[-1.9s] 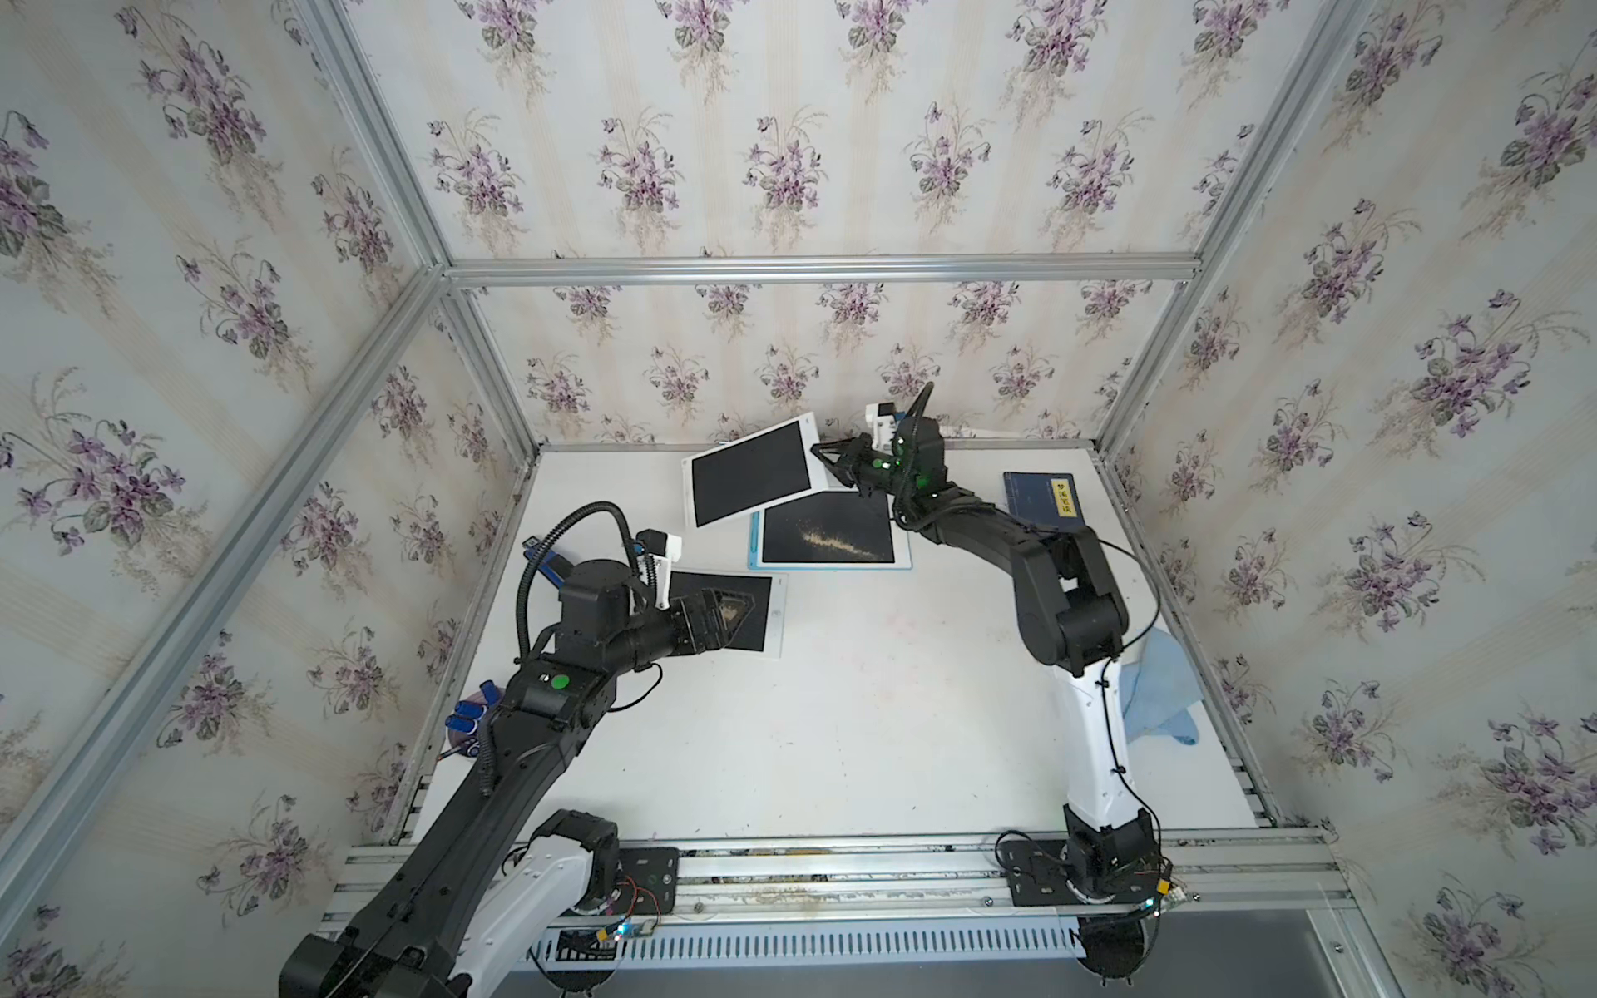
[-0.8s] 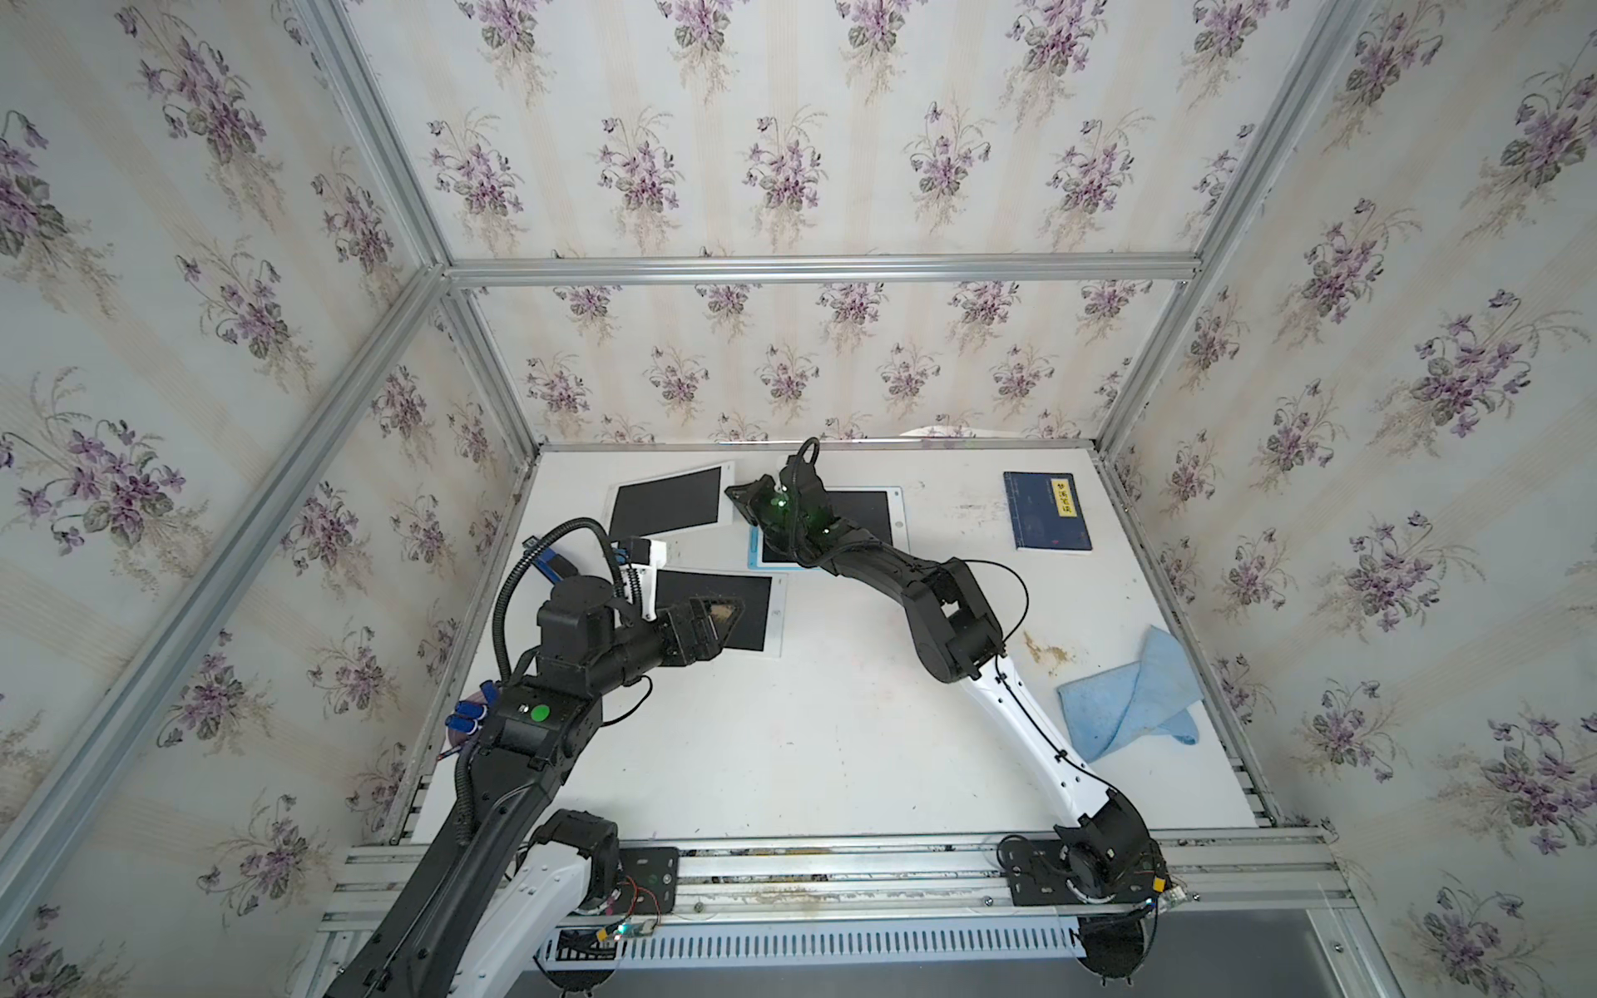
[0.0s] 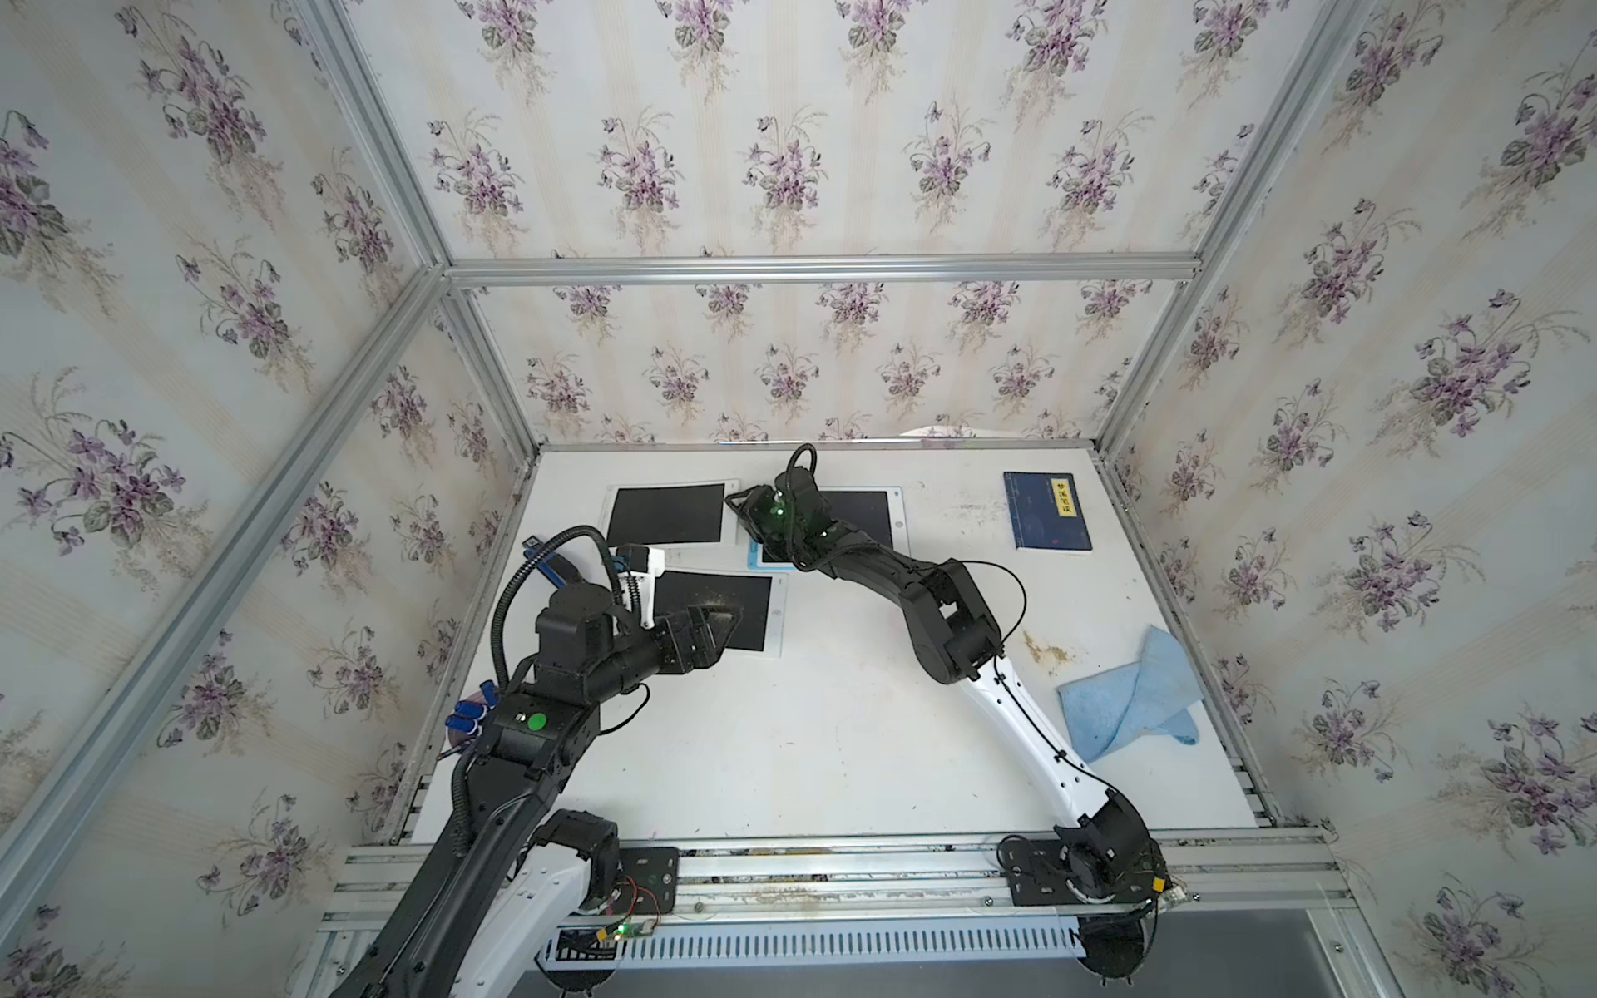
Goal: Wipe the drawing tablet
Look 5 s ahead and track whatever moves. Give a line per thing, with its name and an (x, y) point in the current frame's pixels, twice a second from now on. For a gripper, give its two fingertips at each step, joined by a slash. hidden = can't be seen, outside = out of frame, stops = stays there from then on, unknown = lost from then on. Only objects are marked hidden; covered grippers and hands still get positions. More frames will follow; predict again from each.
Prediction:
white drawing tablet with crumbs: (706, 611) (706, 611) (706, 611) (706, 611) (719, 612) (736, 614) (788, 655) (821, 679) (843, 694) stops
robot's left gripper: (691, 614)/(738, 610) (691, 617)/(738, 612) (699, 604)/(748, 586) (613, 610)/(665, 580) (630, 606)/(675, 575) (663, 612)/(709, 585) (710, 654)/(762, 638) (755, 680)/(807, 673) (753, 667)/(807, 666) (760, 625)/(815, 622) (774, 624)/(827, 618)
robot's right gripper: (727, 495)/(736, 510) (729, 487)/(744, 501) (836, 498)/(852, 507) (799, 581)/(814, 586) (793, 595)/(807, 600) (800, 607)/(814, 613) (850, 646)/(867, 651) (900, 681)/(919, 688) (987, 616)/(1010, 632) (1145, 662)/(1177, 711) (1146, 688)/(1170, 723)

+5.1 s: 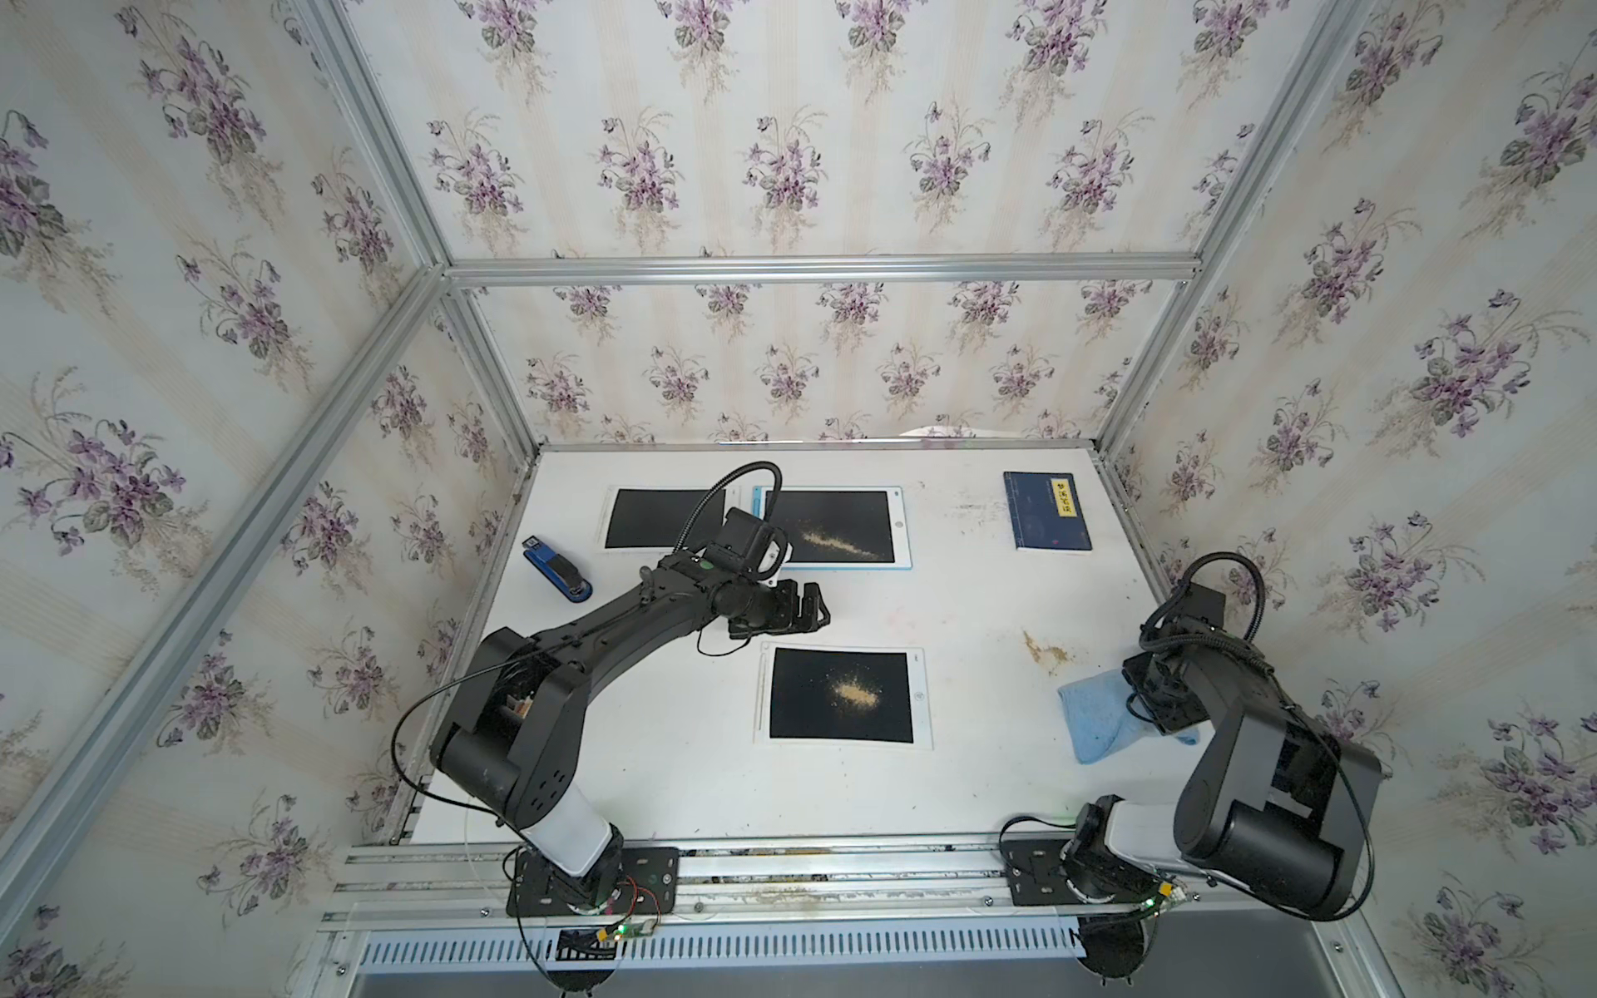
light blue cloth: (1133, 701) (1153, 701) (1168, 649) (1098, 636) (1047, 621) (993, 608) (1001, 536) (961, 536) (961, 549) stops
robot's left gripper: (775, 624)/(828, 618) (772, 630)/(826, 625) (771, 633)/(822, 629) (758, 609)/(810, 606) (742, 609)/(795, 605) (737, 606)/(789, 599) stops
robot's right gripper: (1147, 691)/(1168, 723) (1202, 664)/(1203, 666) (1246, 597)/(1247, 599) (1175, 568)/(1176, 569) (1086, 559)/(1086, 559) (1014, 556)/(1015, 556) (1027, 476)/(1027, 477) (939, 495)/(939, 495) (980, 518)/(981, 519) (912, 492)/(963, 501) (942, 521)/(994, 530)

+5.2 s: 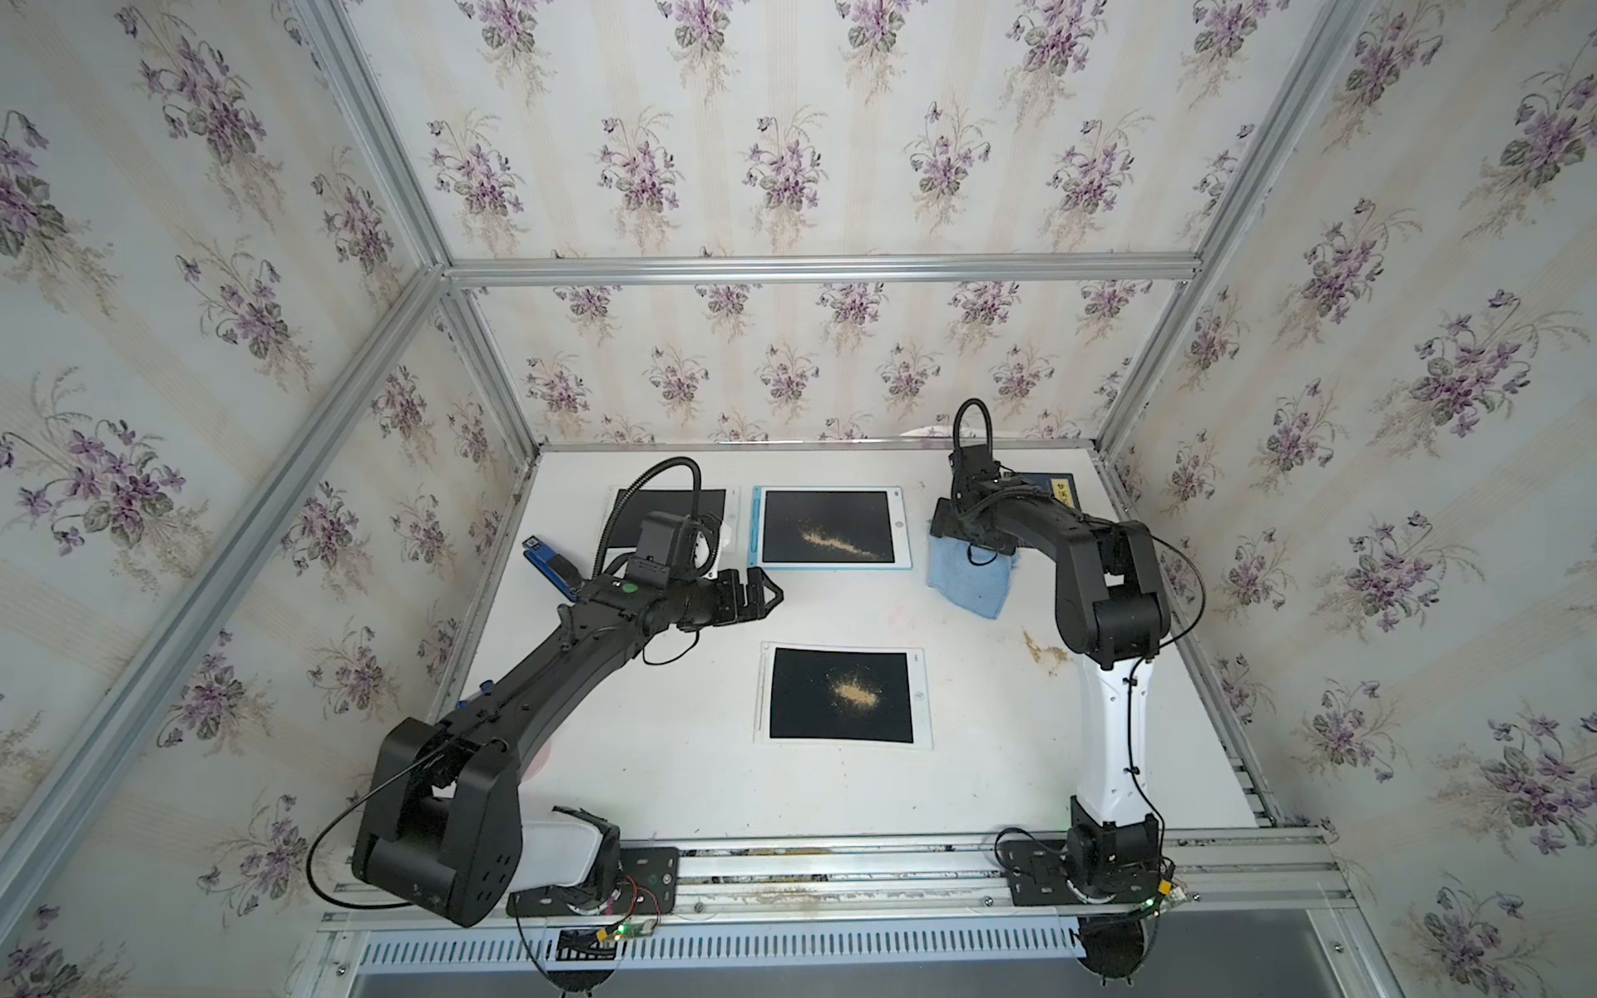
white drawing tablet with crumbs: (843, 694) (843, 694) (843, 694) (851, 694) (861, 696) (891, 664) stops
light blue cloth: (971, 564) (967, 569) (963, 574) (948, 681) (941, 704) (966, 671) (921, 661) (876, 650) (860, 648) stops
robot's left gripper: (730, 605)/(780, 594) (727, 614)/(777, 602) (728, 676)/(781, 663) (765, 714)/(820, 703) (775, 711)/(832, 700) (784, 693)/(840, 682) (786, 666)/(836, 665) (773, 661)/(820, 670) (773, 664)/(819, 674) (776, 668)/(812, 678) (807, 674)/(823, 677)
robot's right gripper: (944, 529)/(996, 542) (974, 547)/(975, 547) (943, 538)/(947, 539) (922, 650)/(926, 652) (911, 679)/(913, 681) (941, 644)/(943, 646) (923, 603)/(925, 605) (848, 613)/(849, 616) (828, 606)/(829, 609) stops

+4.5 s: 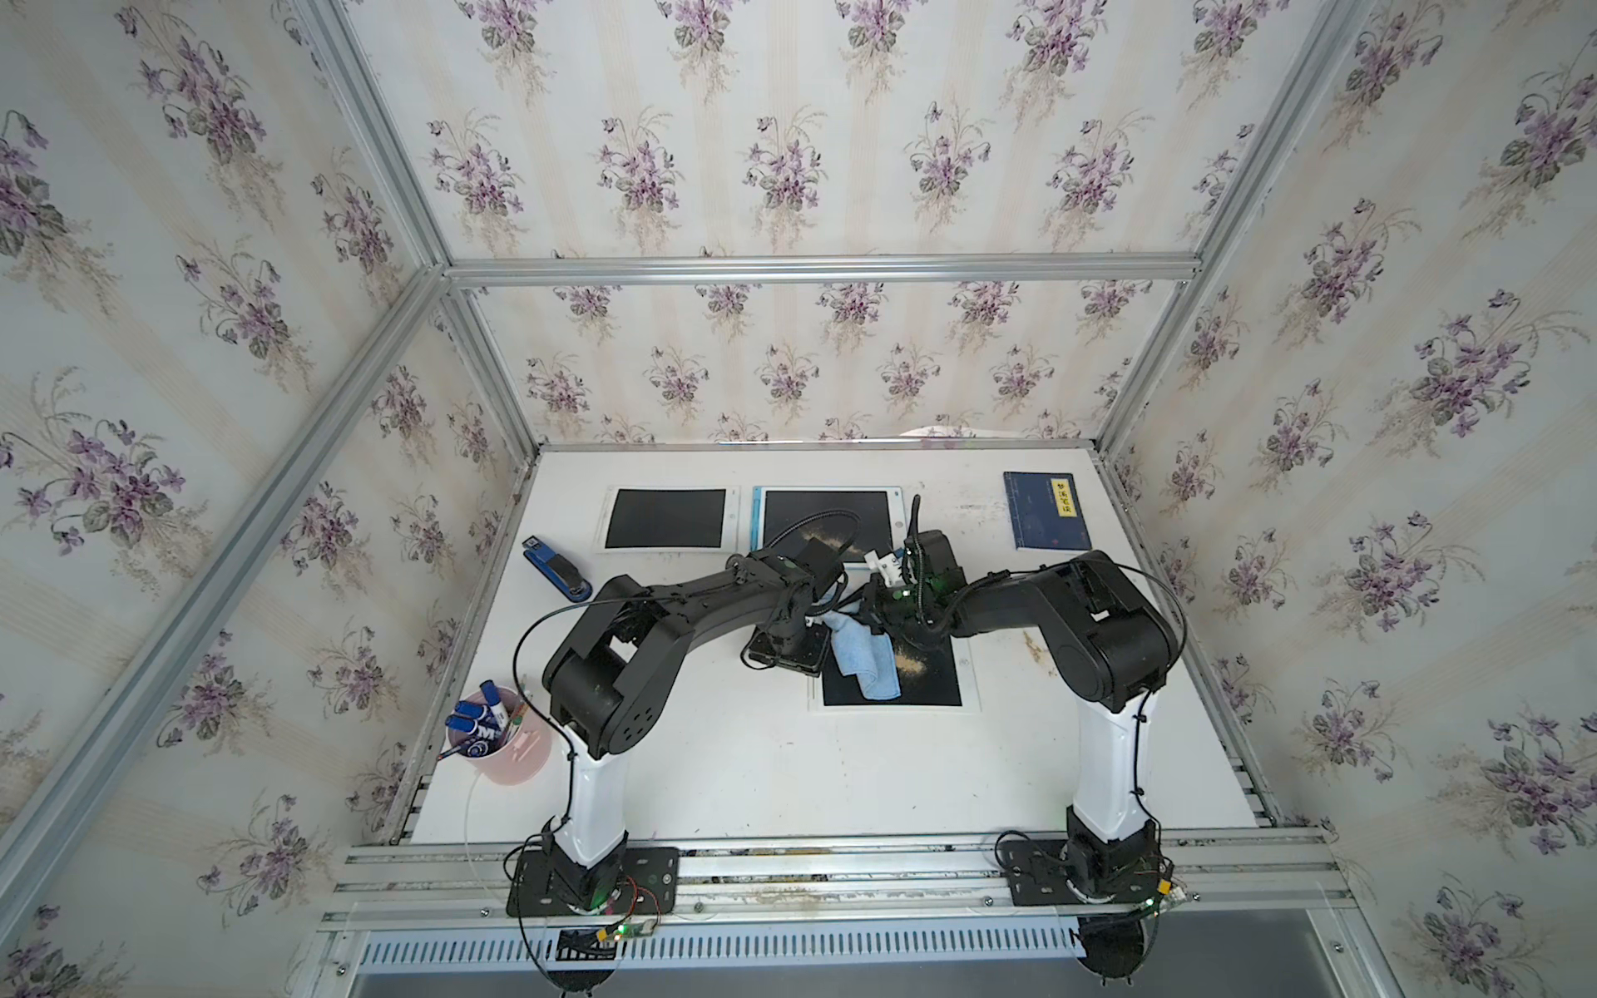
light blue cloth: (863, 651) (862, 657) (861, 663) (878, 664) (904, 658) (948, 653) (1011, 643) (996, 583) (993, 575) stops
robot's left gripper: (776, 668)/(812, 678) (807, 674)/(823, 677) stops
robot's right gripper: (831, 613)/(833, 616) (829, 616)/(831, 618) (820, 620)/(822, 622) (842, 635)/(844, 637) (877, 634)/(879, 636) (920, 624)/(924, 626) (1015, 596)/(1019, 597) (1009, 531)/(1013, 532) (973, 525)/(1025, 537) (975, 545)/(1031, 560) (966, 565)/(999, 577)

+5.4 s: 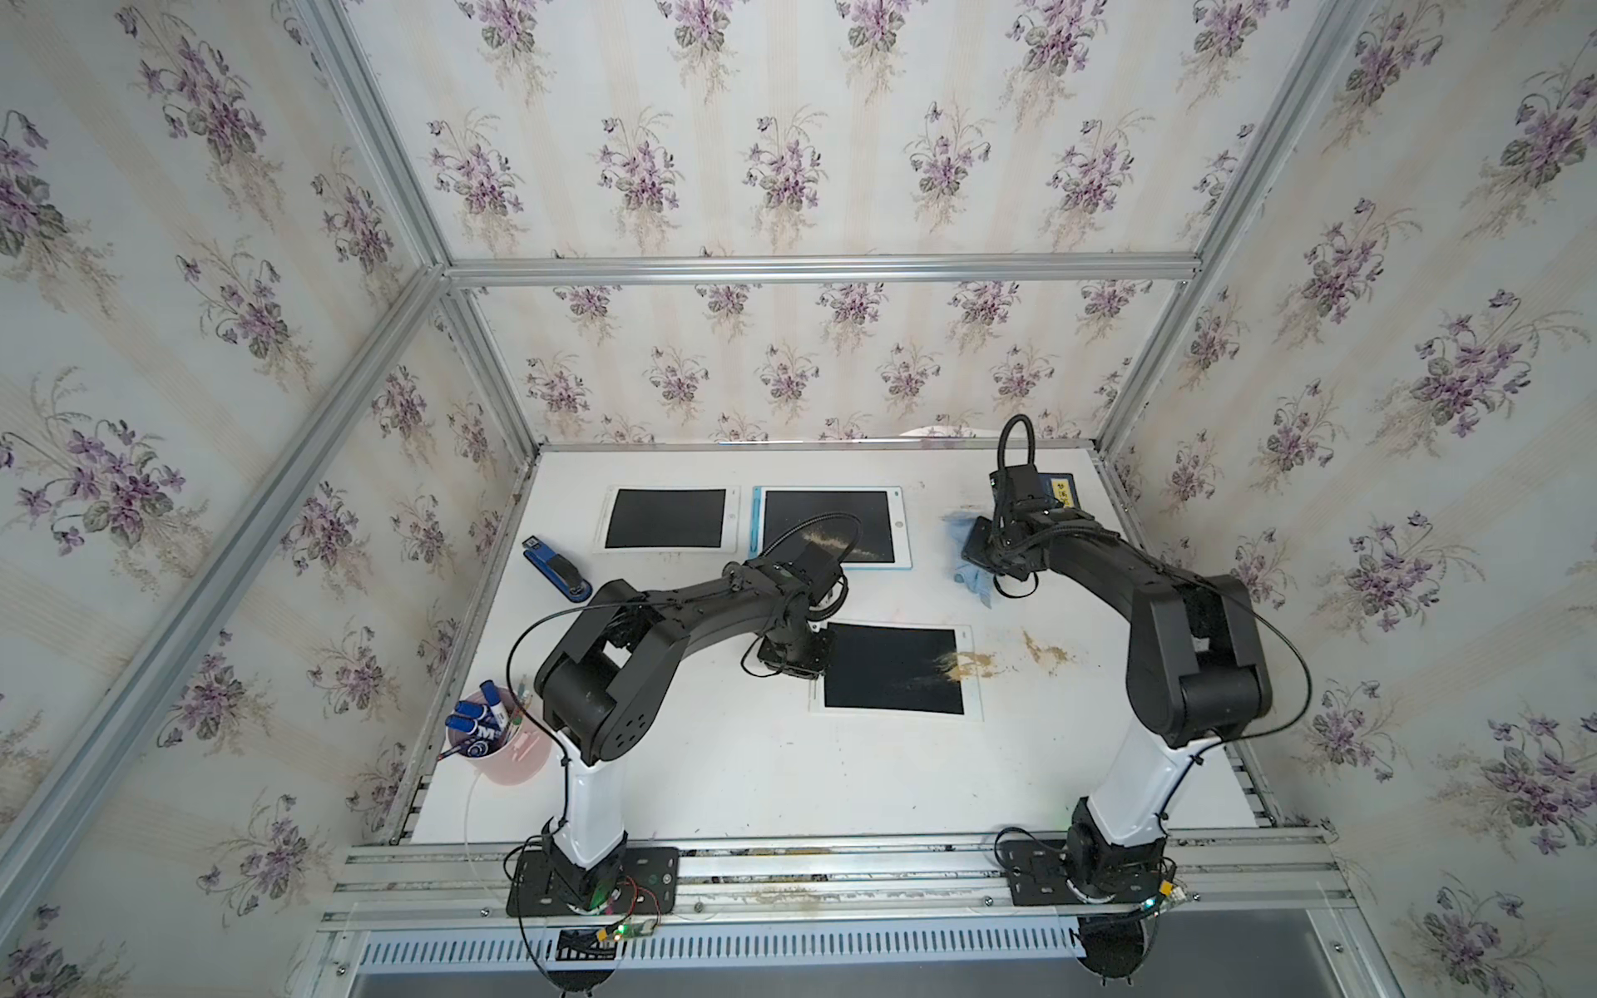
light blue cloth: (976, 554) (931, 577) (900, 633) (892, 641) (873, 626) (863, 671) (868, 666) (926, 694) (928, 727) (900, 712) (867, 685)
robot's left gripper: (808, 676)/(814, 678) (807, 676)/(814, 677) (807, 676)/(813, 677) (806, 675)/(812, 677) (806, 675)/(812, 677) (805, 675)/(811, 677) (804, 675)/(810, 677) (802, 675)/(808, 676) (781, 661)/(813, 669) (804, 634)/(825, 629) (819, 638)/(830, 634)
robot's right gripper: (979, 555)/(982, 556) (934, 540)/(935, 541) (905, 653)/(905, 655) (907, 635)/(909, 637) (887, 641)/(889, 642) (863, 689)/(865, 689) (862, 662)/(864, 663) (926, 699)/(928, 699) (932, 740)/(935, 740) (882, 687)/(883, 686) (842, 607)/(844, 606)

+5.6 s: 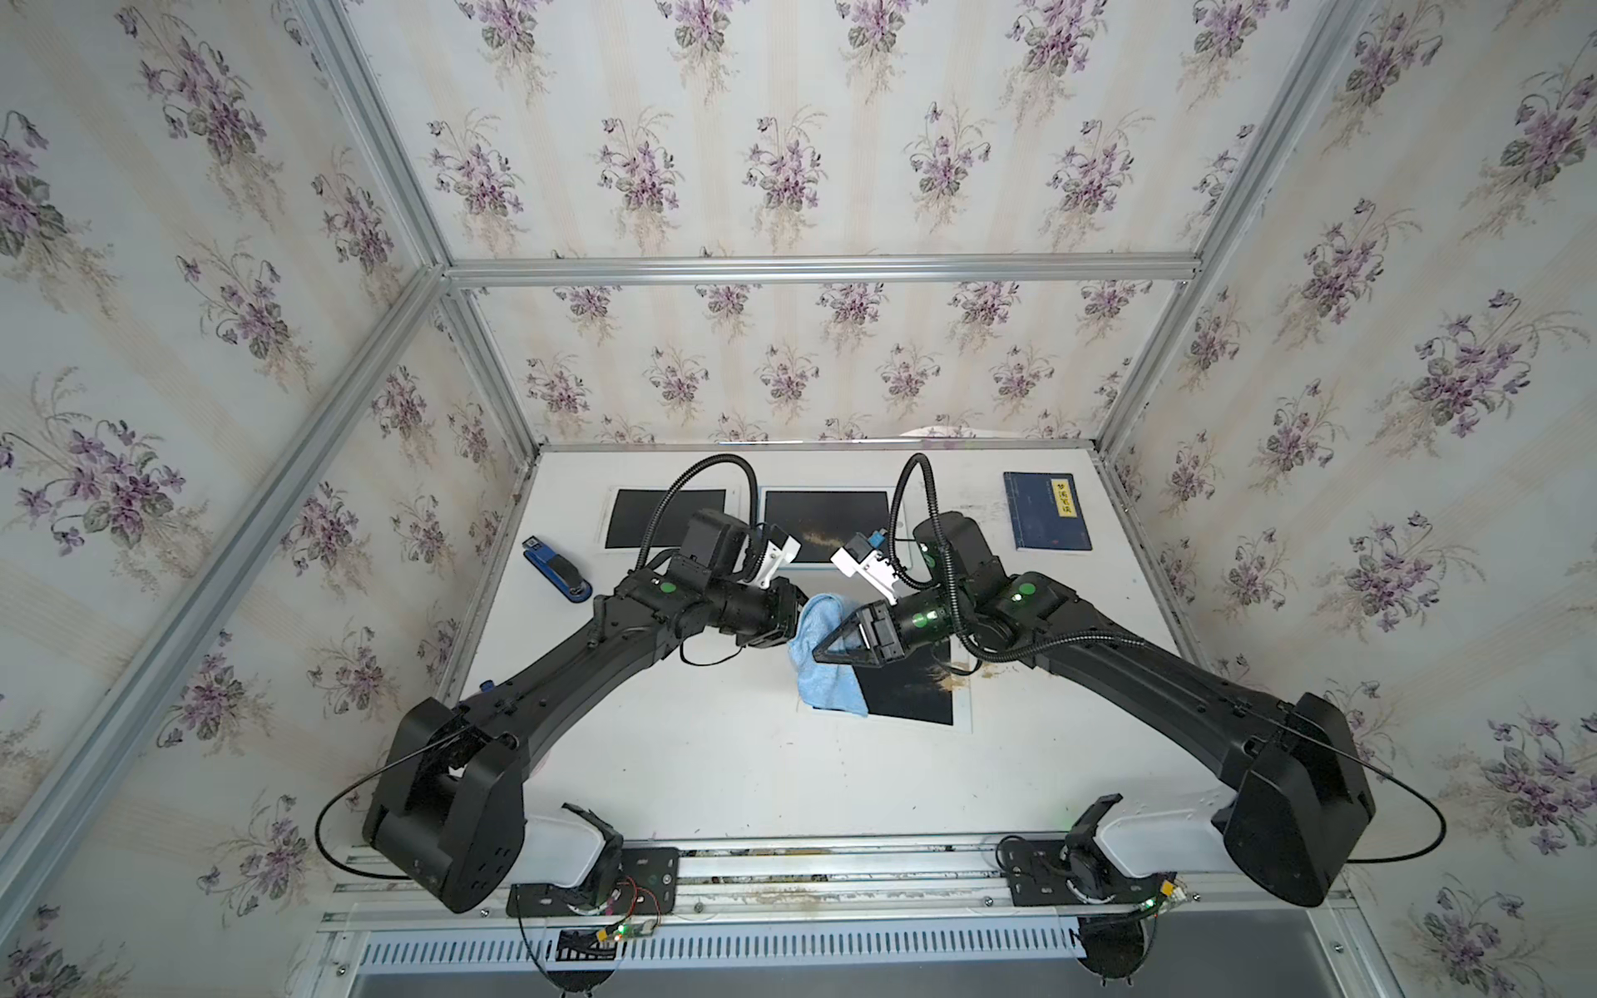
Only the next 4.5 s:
light blue cloth: (829, 654) (824, 647) (826, 634) (869, 629) (897, 670) (857, 687) (811, 676) (850, 642) (872, 651) (863, 689)
robot's left gripper: (820, 628)/(831, 623) (819, 617)/(829, 613) (821, 608)/(831, 604) (789, 603)/(802, 598) (793, 664)/(812, 668) (777, 671)/(796, 676) (738, 657)/(757, 660) (747, 656)/(769, 658) (784, 669)/(809, 676) (784, 673)/(808, 681)
robot's right gripper: (815, 655)/(828, 649) (804, 634)/(825, 629) (804, 625)/(817, 624) (868, 595)/(872, 594) (882, 657)/(886, 656) (825, 676)/(828, 675) (789, 672)/(793, 672) (833, 621)/(836, 622) (861, 647)/(864, 647) (844, 692)/(847, 692)

